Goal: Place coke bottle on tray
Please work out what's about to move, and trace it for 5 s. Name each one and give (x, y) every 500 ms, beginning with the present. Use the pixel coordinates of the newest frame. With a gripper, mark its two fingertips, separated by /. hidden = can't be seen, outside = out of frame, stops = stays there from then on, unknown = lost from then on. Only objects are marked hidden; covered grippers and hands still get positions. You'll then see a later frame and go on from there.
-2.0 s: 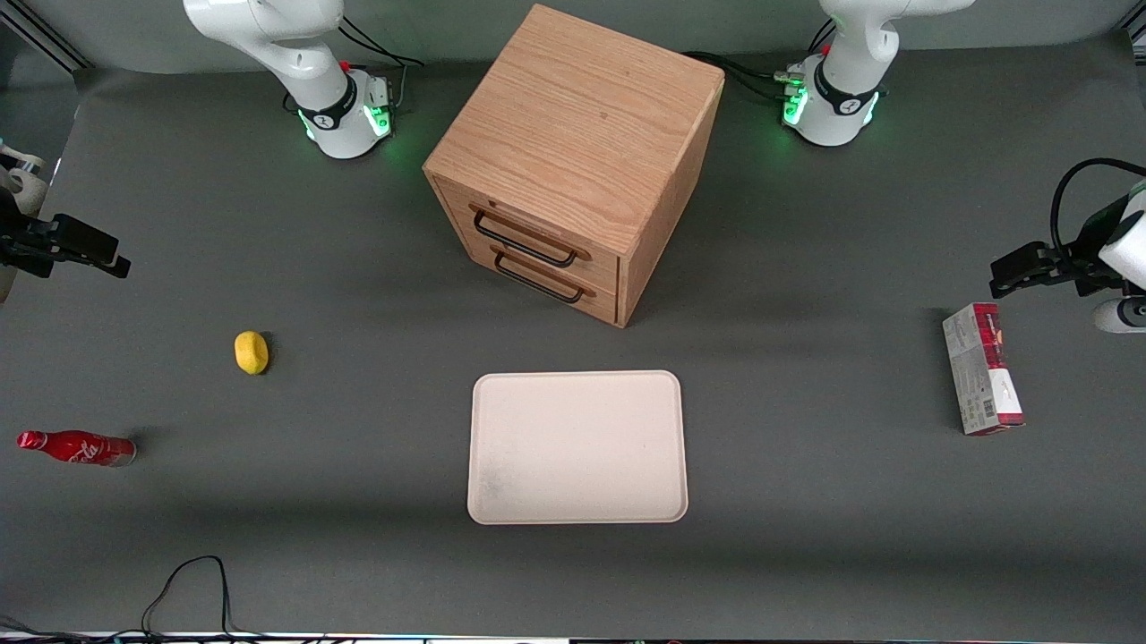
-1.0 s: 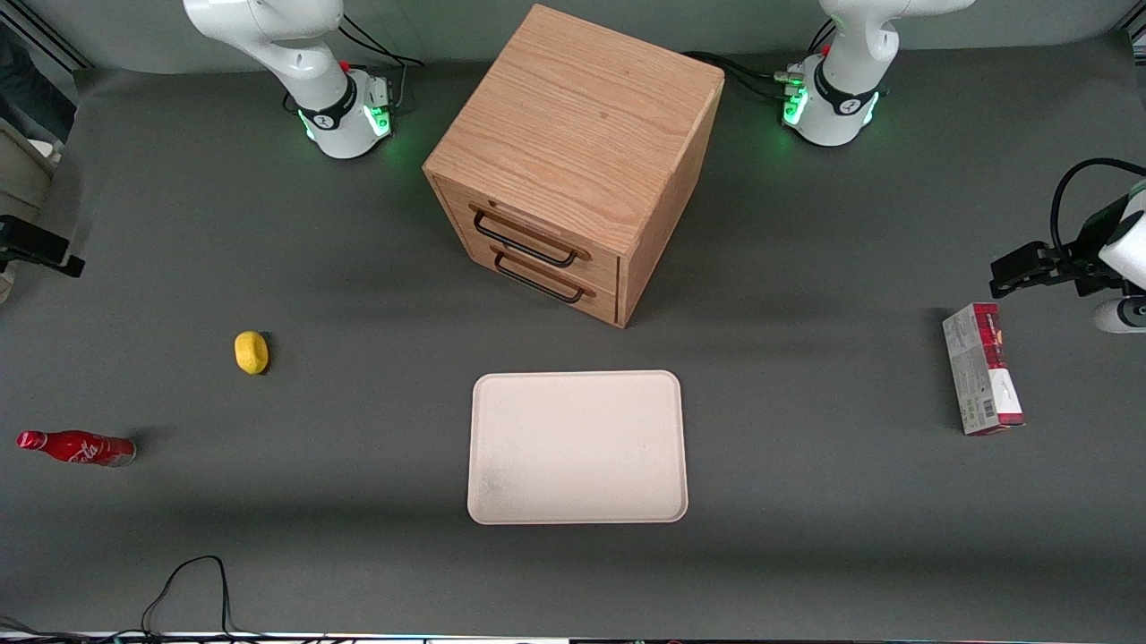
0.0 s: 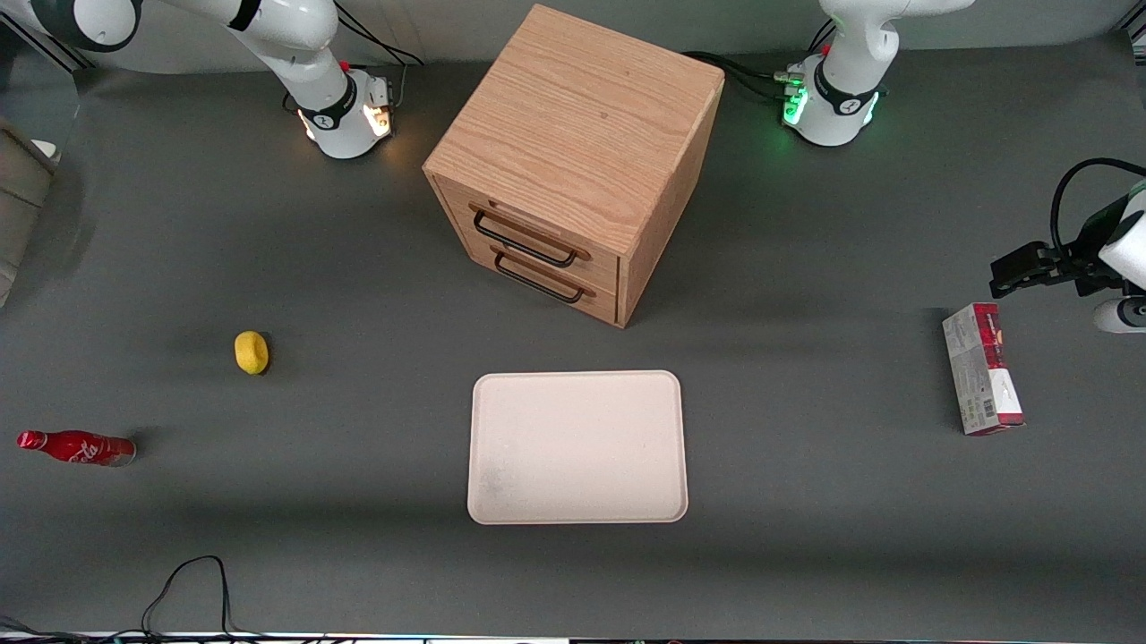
red coke bottle: (82, 447) (82, 447) (82, 447) (82, 447) (82, 447) (82, 447) (82, 447) (75, 446) (64, 444) (9, 395) hidden
gripper: outside outside outside outside/(26, 428) outside/(52, 431) (8, 437)/(58, 434) (32, 437)/(49, 436) (32, 438)/(50, 436) (14, 435)/(33, 433) outside outside

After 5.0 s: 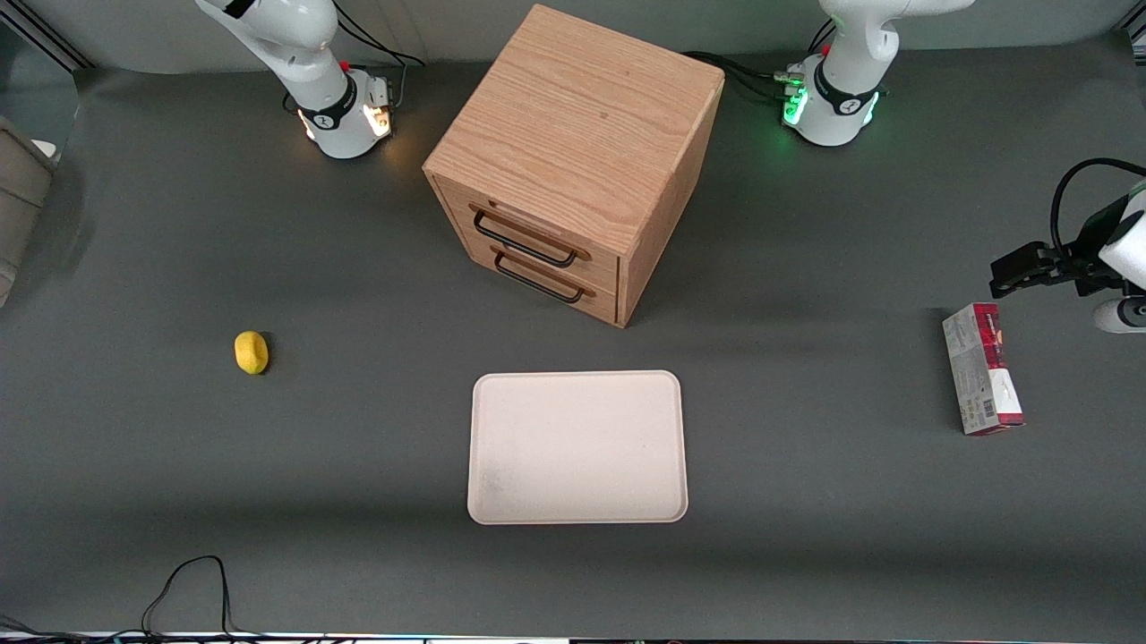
red coke bottle: hidden (48, 345) (223, 348) (399, 352) (470, 394) (478, 442) (484, 459) (488, 466) stops
gripper: outside outside/(9, 313) (253, 311)/(280, 307) (399, 312)/(426, 306) (454, 377)/(478, 372) (461, 439)/(482, 434) (473, 450)/(492, 446) (472, 450)/(490, 447) (452, 454)/(497, 446) (414, 411)/(477, 401) (326, 300)/(400, 290)

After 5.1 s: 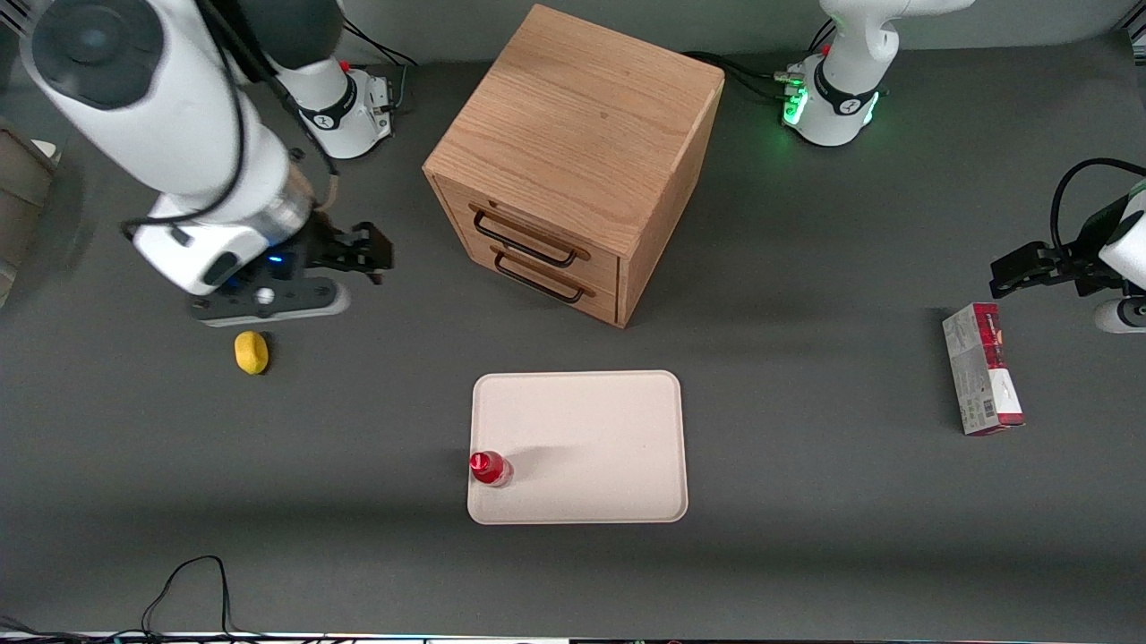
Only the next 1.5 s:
gripper: (299, 286)/(376, 278) (147, 278)/(222, 283) (95, 271)/(163, 278) (85, 275)/(152, 280)

